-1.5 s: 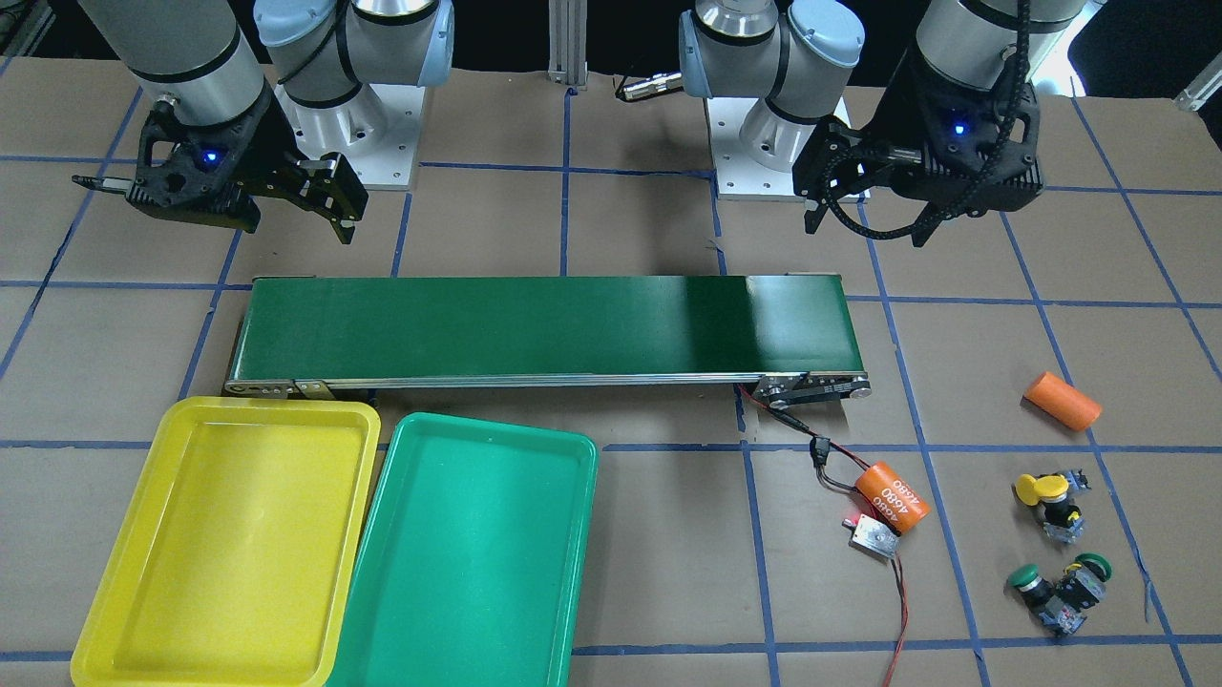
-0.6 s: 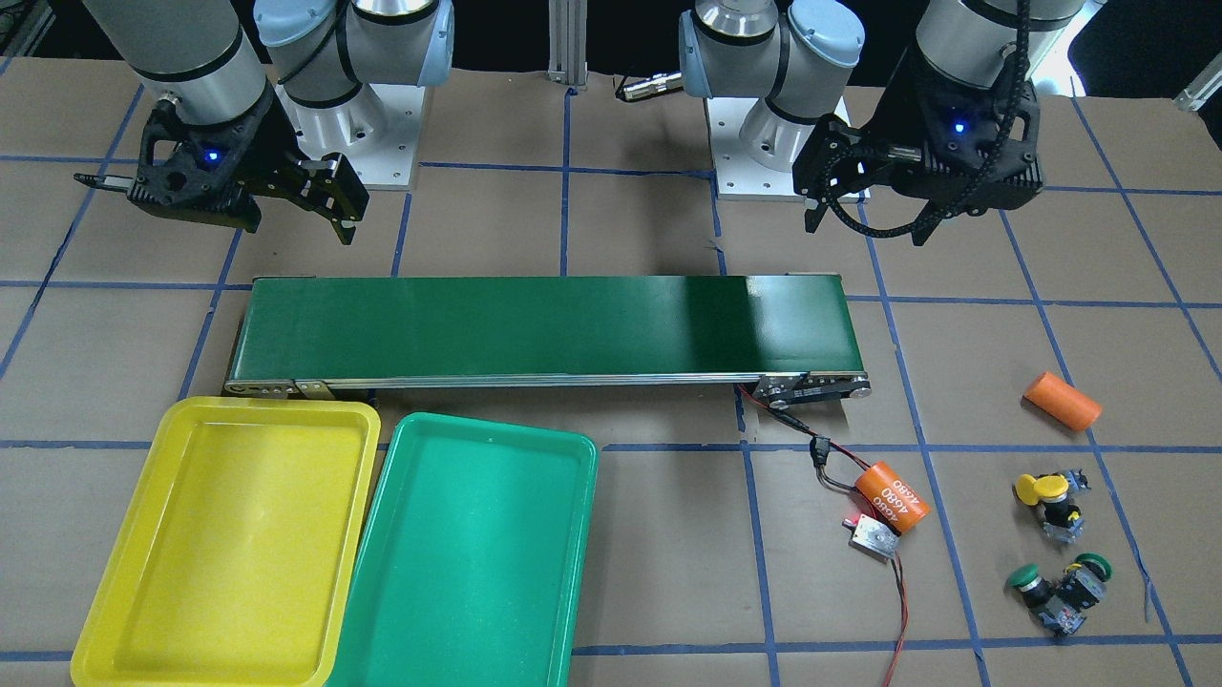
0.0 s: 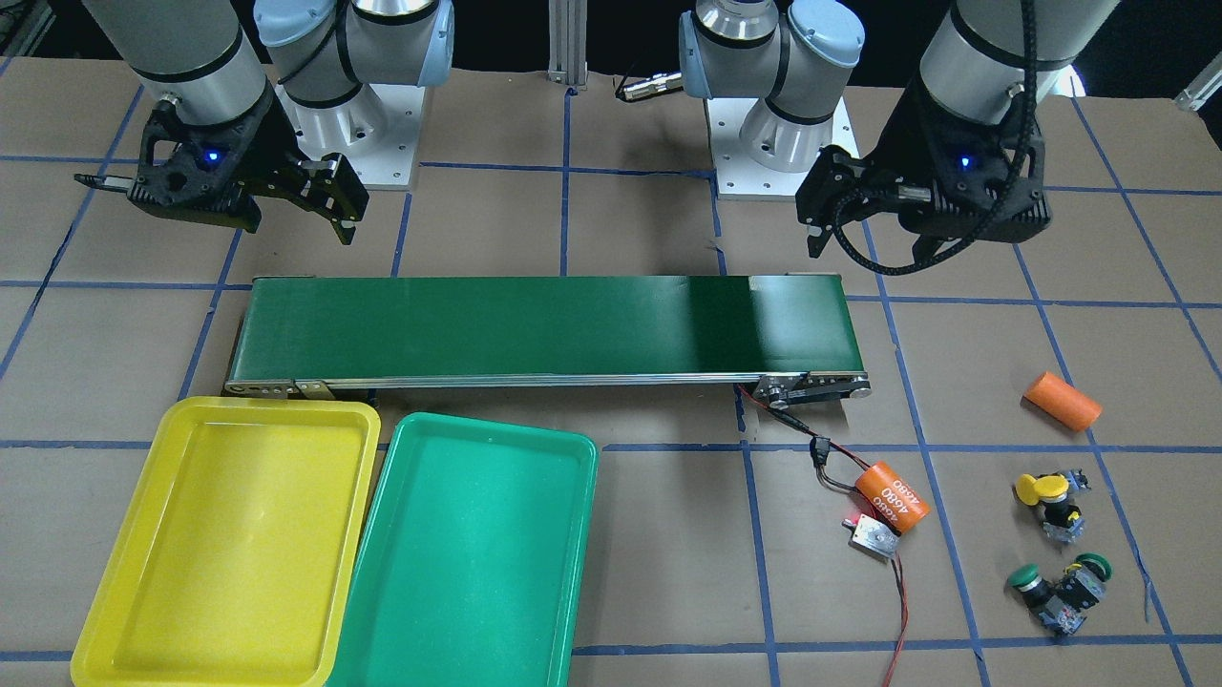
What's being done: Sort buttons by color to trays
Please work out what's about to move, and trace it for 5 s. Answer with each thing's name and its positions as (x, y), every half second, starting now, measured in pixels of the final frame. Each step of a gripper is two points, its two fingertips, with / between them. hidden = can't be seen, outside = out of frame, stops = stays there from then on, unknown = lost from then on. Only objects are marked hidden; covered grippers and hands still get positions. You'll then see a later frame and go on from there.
orange cylinder with white 4680 print: (890, 496) (890, 496) (890, 496) (890, 496) (892, 495) (893, 495) (889, 462) (881, 397) (873, 332) (846, 324) (820, 315)
robot's left gripper: (911, 260)/(816, 252) (910, 300)/(818, 298) (978, 452)/(896, 460) (969, 497)/(904, 515) (934, 496)/(875, 516) (913, 502)/(882, 513) (933, 457)/(900, 471) (952, 392)/(921, 412) (887, 322)/(866, 349) (841, 282)/(832, 314) (812, 286)/(809, 318)

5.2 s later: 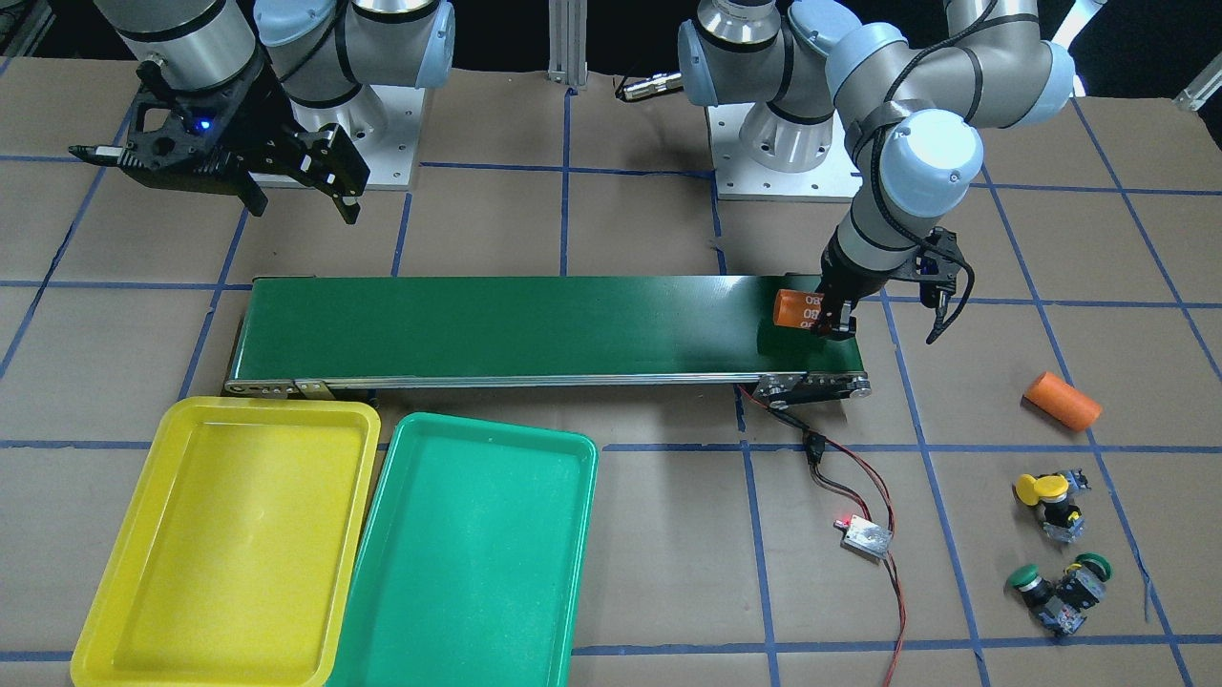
orange cylinder with white 4680 print: (808, 311) (818, 320) (809, 323) (797, 324) (785, 324) (772, 324) (759, 324) (746, 324) (733, 324) (720, 324) (711, 324)
plain orange cylinder: (1062, 401) (1062, 401) (1062, 401) (1062, 401) (1061, 401) (1060, 403) (1058, 406) (1062, 399) (1027, 382) (896, 352) (838, 334)
robot's left gripper: (821, 297)/(818, 329) (844, 296)/(839, 350) (867, 293)/(855, 352) (1016, 301)/(996, 356) (1113, 354)/(1085, 402) (1090, 390)/(1060, 433) (1056, 384)/(1029, 423) (1054, 387)/(1039, 411) (1005, 365)/(994, 394) (853, 335)/(848, 367) (801, 309)/(797, 341)

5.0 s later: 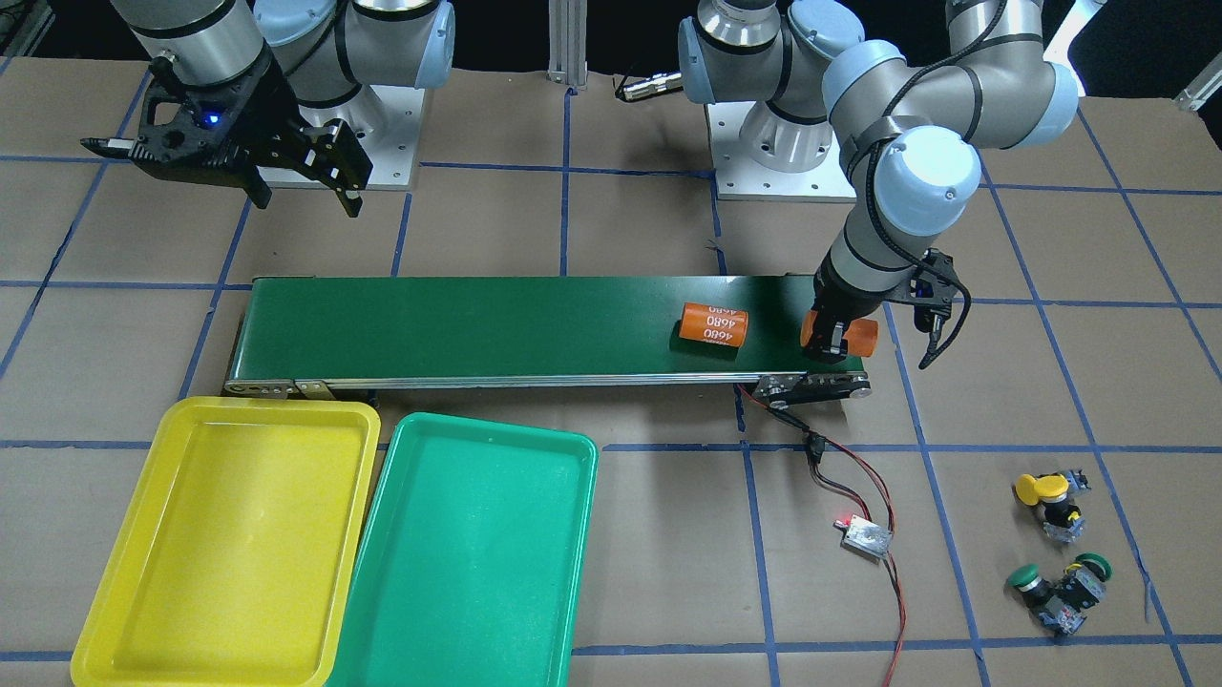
orange cylinder with white 4680 print: (712, 324) (697, 324) (682, 324) (667, 324) (655, 324) (644, 324) (633, 324) (618, 324) (603, 324) (591, 324) (578, 324)
plain orange cylinder: (840, 334) (817, 330) (795, 326) (772, 323) (760, 323) (749, 324) (738, 324) (723, 324) (708, 324) (698, 321) (684, 321)
yellow push button: (1060, 506) (1060, 506) (1060, 506) (1060, 506) (1060, 506) (1060, 506) (1060, 506) (1062, 491) (1063, 475) (951, 392) (875, 341)
robot's left gripper: (802, 310)/(799, 342) (791, 303)/(787, 338) (816, 299)/(808, 352) (981, 361)/(963, 414) (1104, 440)/(1085, 497) (1095, 458)/(1078, 515) (1071, 462)/(1053, 518) (1054, 467)/(1041, 508) (1042, 450)/(1035, 476) (932, 367)/(926, 396) (841, 300)/(839, 330)

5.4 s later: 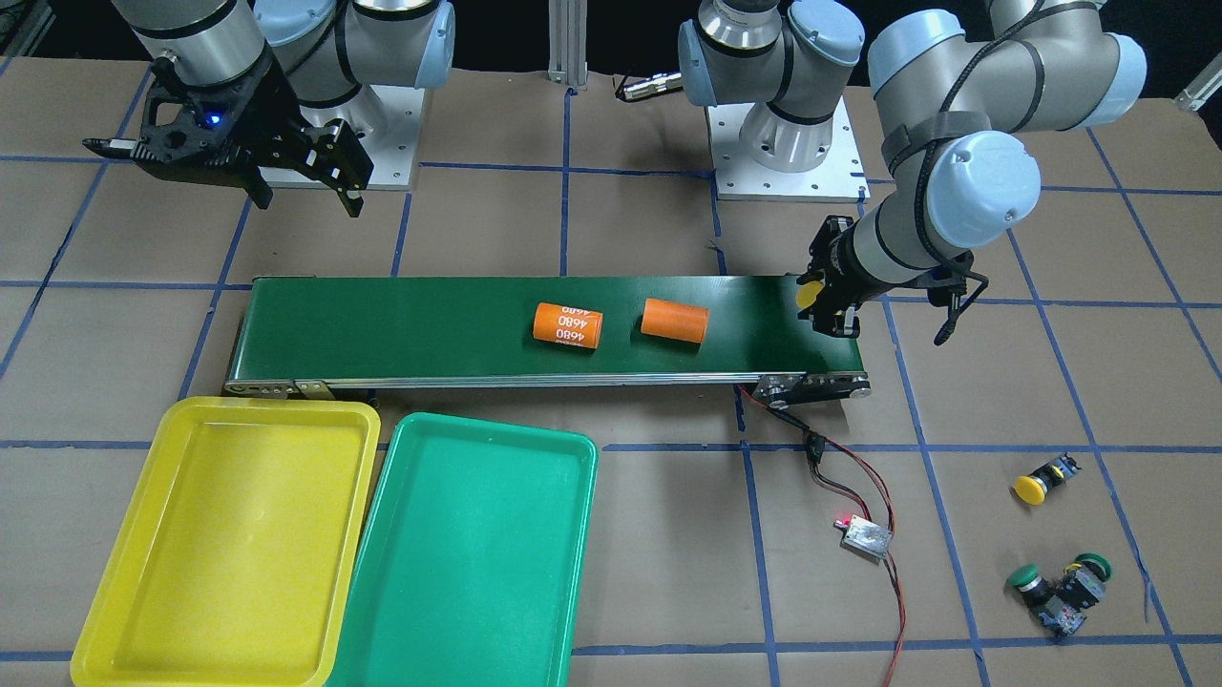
orange cylinder with white 4680 print: (567, 324) (555, 324) (543, 324) (531, 322) (520, 318) (508, 317) (497, 317) (485, 317) (472, 317) (459, 317) (446, 317)
plain orange cylinder: (674, 321) (662, 321) (651, 321) (639, 321) (627, 321) (615, 321) (603, 321) (592, 321) (579, 321) (566, 321) (553, 321)
yellow push button: (821, 305) (807, 309) (783, 315) (766, 319) (755, 319) (743, 319) (731, 320) (719, 320) (707, 321) (694, 321) (682, 321)
yellow push button: (1046, 479) (1046, 479) (1046, 479) (1046, 479) (1046, 479) (1046, 476) (1044, 472) (1043, 468) (1009, 440) (949, 393) (885, 362)
robot's left gripper: (805, 285)/(807, 315) (783, 290)/(786, 319) (795, 284)/(799, 328) (829, 280)/(830, 347) (994, 331)/(980, 393) (1105, 427)/(1089, 486) (1081, 455)/(1078, 518) (1048, 435)/(1047, 491) (1047, 442)/(1047, 468) (989, 401)/(988, 423) (853, 333)/(854, 355)

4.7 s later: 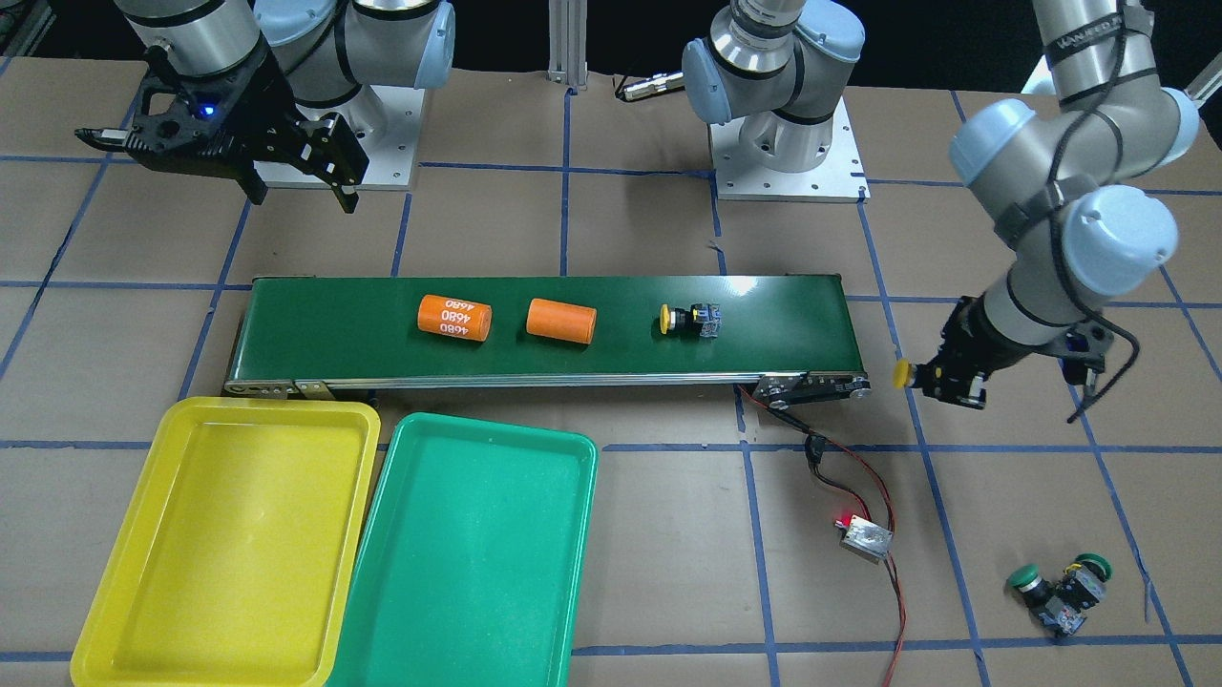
orange cylinder with white 4680 print: (454, 317) (441, 317) (428, 317) (415, 317) (401, 317) (388, 317) (375, 317) (367, 317) (354, 317) (339, 317) (324, 317)
plain orange cylinder: (561, 321) (548, 321) (535, 321) (522, 321) (509, 321) (497, 321) (484, 321) (475, 321) (463, 320) (449, 319) (434, 319)
yellow push button: (689, 321) (677, 321) (665, 321) (653, 321) (641, 321) (628, 321) (616, 321) (608, 321) (597, 321) (581, 321) (566, 321)
yellow push button: (926, 376) (861, 354) (797, 331) (760, 321) (748, 322) (736, 322) (724, 322) (716, 322) (704, 323) (689, 324) (675, 324)
robot's left gripper: (933, 373)/(932, 395) (820, 320)/(821, 341) (785, 308)/(785, 330) (793, 295)/(794, 346) (918, 329)/(923, 392) (1091, 449)/(1089, 518) (1198, 545)/(1206, 621) (1158, 563)/(1180, 639) (1113, 558)/(1140, 632) (1083, 555)/(1112, 624) (1082, 577)/(1097, 612)
robot's right gripper: (349, 207)/(266, 198) (349, 209)/(266, 200) (352, 218)/(270, 207) (349, 224)/(266, 213) (342, 229)/(259, 218) (339, 234)/(265, 210) (332, 240)/(272, 200) (328, 241)/(280, 192) (328, 242)/(296, 186) (327, 244)/(301, 185) (323, 243)/(305, 181)

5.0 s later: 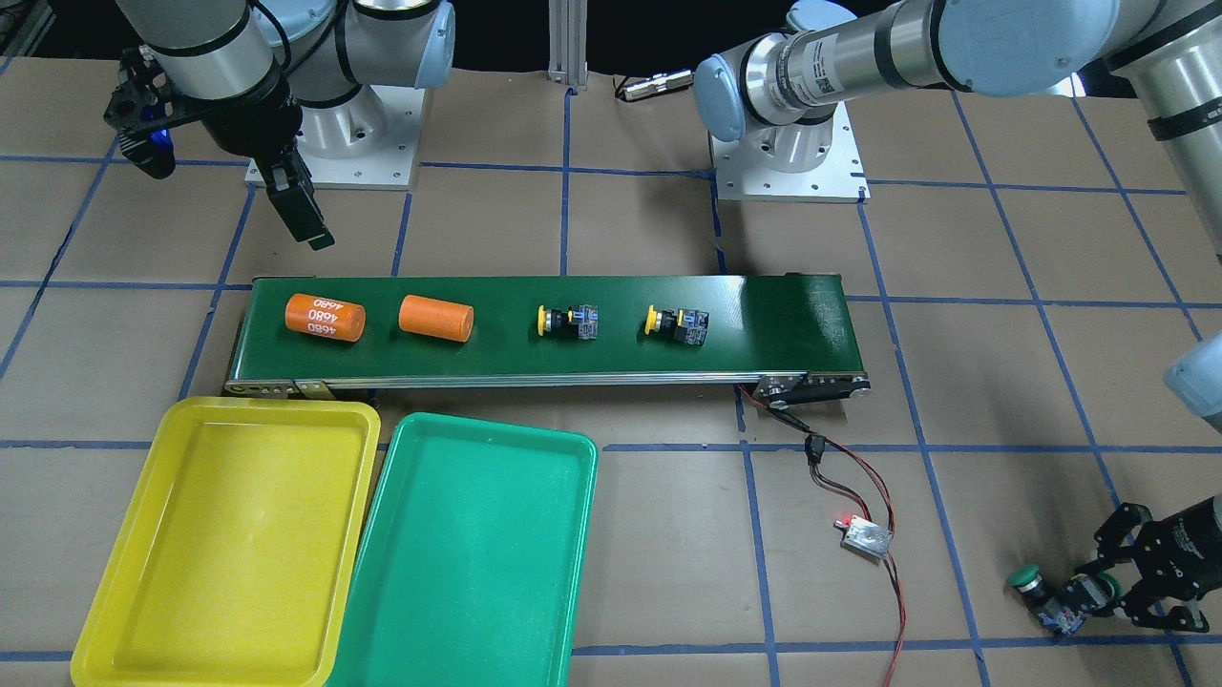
orange cylinder with white 4680 print: (325, 317) (311, 317) (297, 317) (283, 317) (269, 317) (255, 317) (231, 317) (203, 317) (176, 317) stops
plain orange cylinder: (435, 319) (422, 319) (408, 319) (394, 319) (381, 319) (368, 319) (353, 319) (338, 319) (323, 319) (307, 319) (292, 319)
yellow push button: (567, 321) (554, 321) (541, 321) (528, 321) (515, 322) (501, 322) (487, 322) (473, 322) (458, 323) (447, 333) (435, 343)
yellow push button: (676, 324) (663, 324) (651, 324) (638, 324) (625, 324) (612, 324) (598, 324) (583, 324) (569, 324) (556, 325) (543, 326)
green push button: (1090, 592) (1016, 516) (942, 441) (878, 377) (844, 349) (810, 321) (789, 317) (771, 321) (754, 324) (741, 324) (728, 324)
robot's left gripper: (1081, 577)/(1096, 612) (1090, 555)/(1106, 592) (989, 448)/(997, 483) (842, 350)/(843, 381) (794, 306)/(793, 336) (804, 300)/(801, 329) (812, 290)/(807, 340) (954, 346)/(947, 409) (1102, 499)/(1094, 568) (1136, 597)/(1127, 668) (1074, 579)/(1061, 644)
robot's right gripper: (323, 243)/(304, 181) (326, 243)/(322, 178) (336, 247)/(336, 181) (370, 269)/(365, 205) (399, 282)/(389, 219) (428, 299)/(414, 237) (447, 319)/(434, 257) (461, 331)/(448, 268) (464, 343)/(451, 282) (456, 356)/(445, 298) (447, 355)/(443, 332)

